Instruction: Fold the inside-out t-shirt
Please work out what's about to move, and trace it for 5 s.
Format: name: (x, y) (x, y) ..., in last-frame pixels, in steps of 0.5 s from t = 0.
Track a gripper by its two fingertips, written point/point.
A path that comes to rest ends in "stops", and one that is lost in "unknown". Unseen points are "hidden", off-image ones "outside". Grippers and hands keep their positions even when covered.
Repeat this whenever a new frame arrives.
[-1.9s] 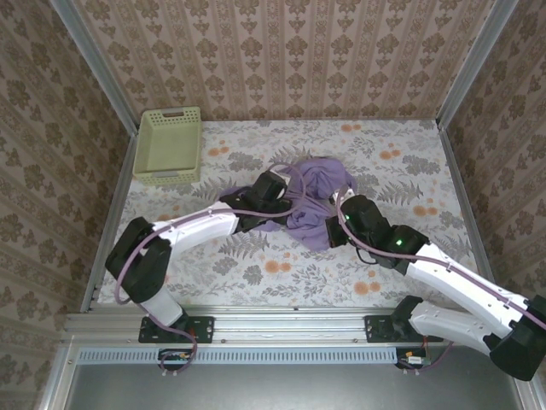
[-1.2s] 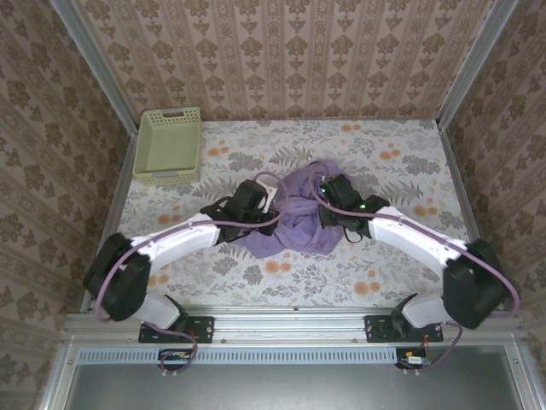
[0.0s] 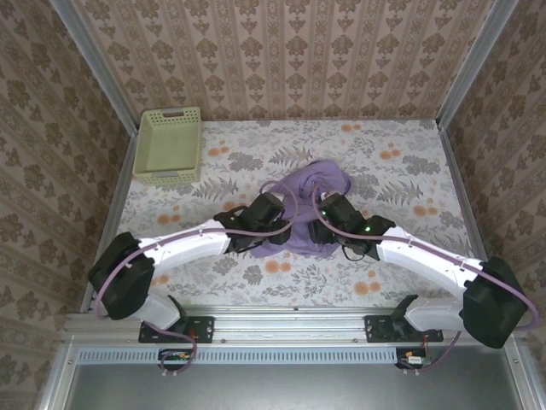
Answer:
robot's left gripper: (275, 227)/(286, 229) (281, 225)/(289, 226) (289, 225)/(290, 225) (275, 215)/(275, 215) (262, 215)/(262, 215) (259, 231)/(260, 231) (257, 237)/(258, 237) (255, 238)/(258, 237) (260, 244)/(275, 248) (268, 246)/(287, 255) (285, 242)/(293, 247)
robot's right gripper: (314, 228)/(332, 223) (321, 234)/(339, 230) (323, 234)/(341, 232) (340, 224)/(345, 224) (328, 218)/(345, 217) (283, 237)/(295, 234) (287, 234)/(291, 233) (297, 257)/(302, 255) (301, 254)/(315, 250) (303, 237)/(303, 236) (302, 229)/(304, 229)

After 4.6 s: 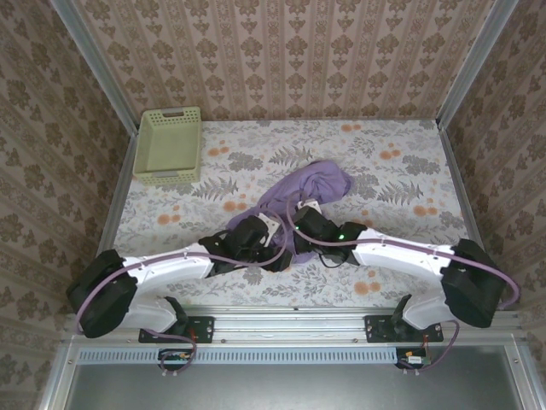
robot's left gripper: (269, 246)/(288, 256) (289, 242)/(293, 245) (299, 241)/(299, 241) (301, 240)/(301, 241) (289, 231)/(290, 231) (292, 237)/(292, 237) (292, 239)/(292, 239) (288, 234)/(288, 234) (282, 228)/(282, 228) (278, 239)/(287, 242) (275, 251)/(285, 255)
robot's right gripper: (301, 233)/(302, 233) (305, 227)/(309, 226) (303, 253)/(314, 250) (307, 247)/(308, 246) (327, 270)/(327, 270) (310, 259)/(322, 257) (306, 254)/(317, 253) (312, 260)/(313, 260) (316, 272)/(317, 272) (303, 260)/(310, 258) (310, 248)/(313, 248)

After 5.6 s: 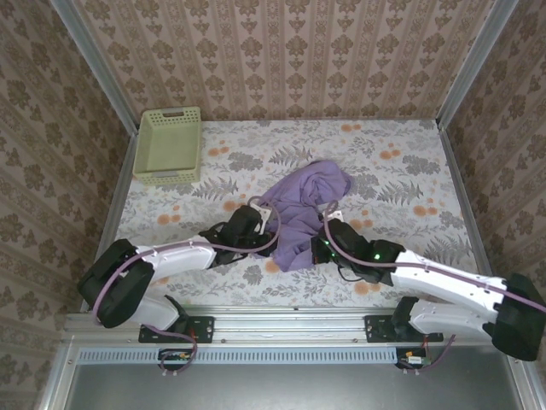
robot's left gripper: (274, 239)/(276, 239) (279, 237)/(286, 241) (287, 260)/(295, 266) (304, 261)/(312, 267) (307, 264)/(314, 269) (314, 268)/(317, 270) (304, 266)/(305, 266) (299, 259)/(305, 263) (308, 258)/(316, 264) (315, 255)/(316, 255) (300, 255)/(300, 255)
robot's right gripper: (314, 241)/(315, 241) (307, 248)/(307, 247) (312, 256)/(315, 256) (323, 259)/(332, 258) (325, 257)/(335, 256) (327, 256)/(337, 255) (327, 254)/(340, 253) (323, 254)/(337, 253) (323, 253)/(337, 252) (325, 252)/(340, 251) (325, 248)/(341, 248)

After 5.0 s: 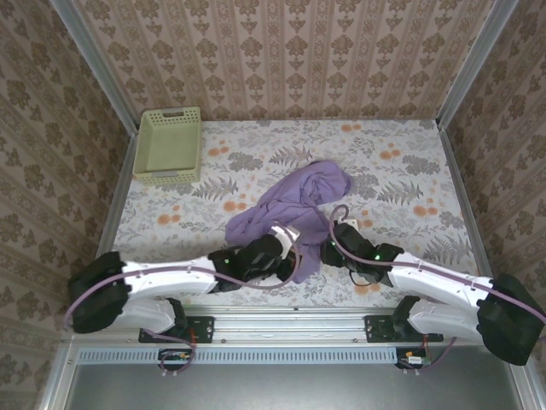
purple t-shirt: (291, 218) (289, 220) (288, 221) (282, 213) (280, 207) (288, 209) (298, 212) (298, 212) (298, 212) (298, 212) (308, 210)
robot's left gripper: (300, 255)/(301, 255) (243, 251)/(243, 251) (225, 251)/(226, 251) (223, 228)/(223, 228) (216, 171)/(216, 171) (243, 189)/(244, 189) (263, 197)/(264, 198) (267, 194)/(267, 194) (269, 197)/(269, 197) (268, 195)/(269, 195) (223, 206)/(242, 206)
robot's right gripper: (325, 248)/(341, 248) (306, 224)/(325, 222) (308, 242)/(332, 240) (322, 224)/(322, 224) (355, 160)/(356, 160) (364, 185)/(365, 185) (354, 194)/(371, 195) (293, 221)/(315, 205) (282, 206)/(301, 188) (292, 194)/(293, 194) (371, 185)/(372, 185)

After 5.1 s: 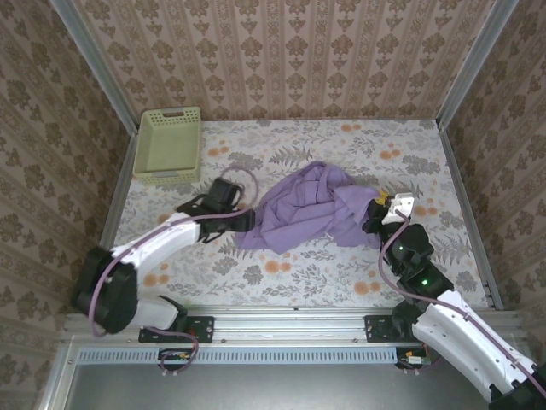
purple t-shirt: (311, 210) (314, 212) (318, 214) (321, 211) (329, 195) (337, 179) (294, 214) (297, 215) stops
robot's left gripper: (232, 217)/(250, 219) (248, 229)/(261, 233) (243, 222)/(259, 226) (255, 224)/(268, 227) (257, 222)/(257, 222) (192, 136)/(193, 136) (187, 163)/(188, 163) (217, 151)/(219, 150) (226, 190)/(238, 187) (228, 204)/(237, 201) (224, 209)/(234, 206)
robot's right gripper: (374, 192)/(375, 192) (380, 208)/(381, 208) (400, 207)/(400, 208) (401, 208)/(402, 209) (406, 207)/(407, 208) (434, 146)/(435, 147) (401, 163)/(402, 163) (399, 170)/(400, 170) (398, 174)/(398, 175) stops

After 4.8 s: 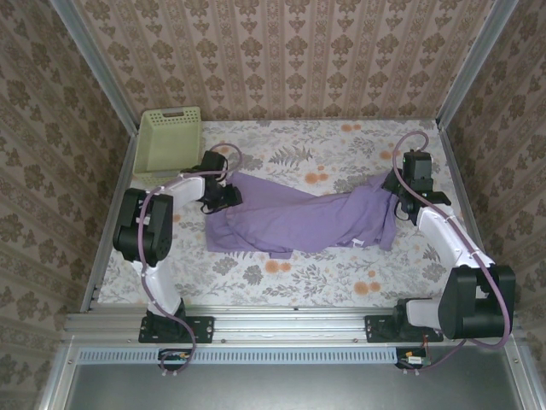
robot's left gripper: (227, 206)/(238, 203) (228, 208)/(234, 206) (230, 202)/(231, 202) (224, 198)/(224, 198) (228, 214)/(228, 214) (227, 209)/(228, 208) stops
robot's right gripper: (398, 177)/(398, 177) (398, 177)/(398, 177) (399, 179)/(399, 180) (402, 209)/(404, 211) (399, 205)/(413, 215) (370, 205)/(388, 208) (376, 213)/(388, 214) (381, 207)/(392, 208) (382, 203)/(396, 206) (378, 206)/(390, 210) (385, 207)/(385, 208)

